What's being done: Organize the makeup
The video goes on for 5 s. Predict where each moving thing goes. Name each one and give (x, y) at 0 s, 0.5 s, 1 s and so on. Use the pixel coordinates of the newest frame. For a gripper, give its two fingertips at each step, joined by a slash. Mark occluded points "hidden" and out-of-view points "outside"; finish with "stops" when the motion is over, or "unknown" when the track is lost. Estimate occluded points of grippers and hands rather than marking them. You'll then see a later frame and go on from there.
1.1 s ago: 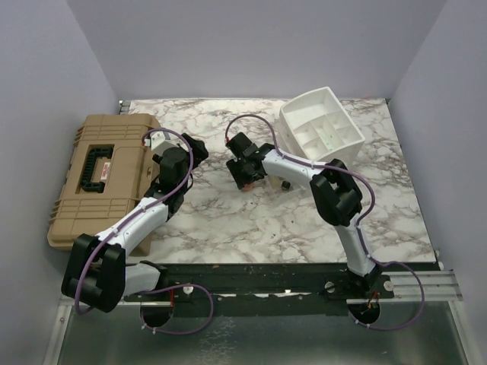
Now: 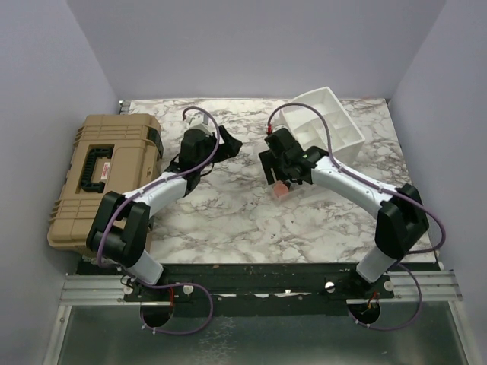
robot's left gripper: (224, 147)/(241, 143) (262, 151)/(279, 152) (269, 157)/(283, 157) (277, 163)/(283, 163) (273, 159)/(278, 158) (273, 156)/(282, 153) (270, 156)/(278, 155) (268, 154)/(271, 153) (264, 156)/(267, 156) (255, 149)/(260, 149) (244, 170)/(251, 168)
robot's right gripper: (272, 176)/(292, 169) (288, 151)/(309, 147) (298, 145)/(319, 143) (301, 147)/(323, 145) (301, 148)/(322, 147) (300, 149)/(321, 147) (298, 149)/(320, 148) (298, 149)/(320, 148) (299, 148)/(321, 146) (308, 134)/(334, 135) (343, 109)/(369, 115)

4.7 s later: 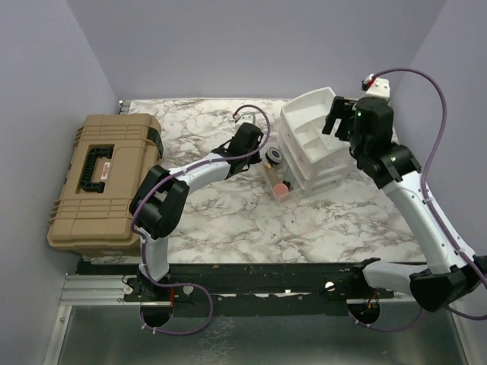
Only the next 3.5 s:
clear plastic drawer: (288, 175) (290, 174) (296, 172) (310, 170) stops
robot's left gripper: (251, 154)/(257, 153) (254, 164)/(259, 163) (268, 159)/(272, 158) (285, 159)/(288, 158) (281, 160)/(284, 159) (280, 162)/(280, 162) (283, 162)/(284, 161) (248, 133)/(271, 129)
robot's right gripper: (328, 117)/(355, 122) (334, 114)/(358, 120) (323, 117)/(344, 121) (322, 116)/(343, 119) (320, 115)/(340, 119) (320, 115)/(340, 119) (322, 114)/(343, 118) (356, 100)/(384, 107)

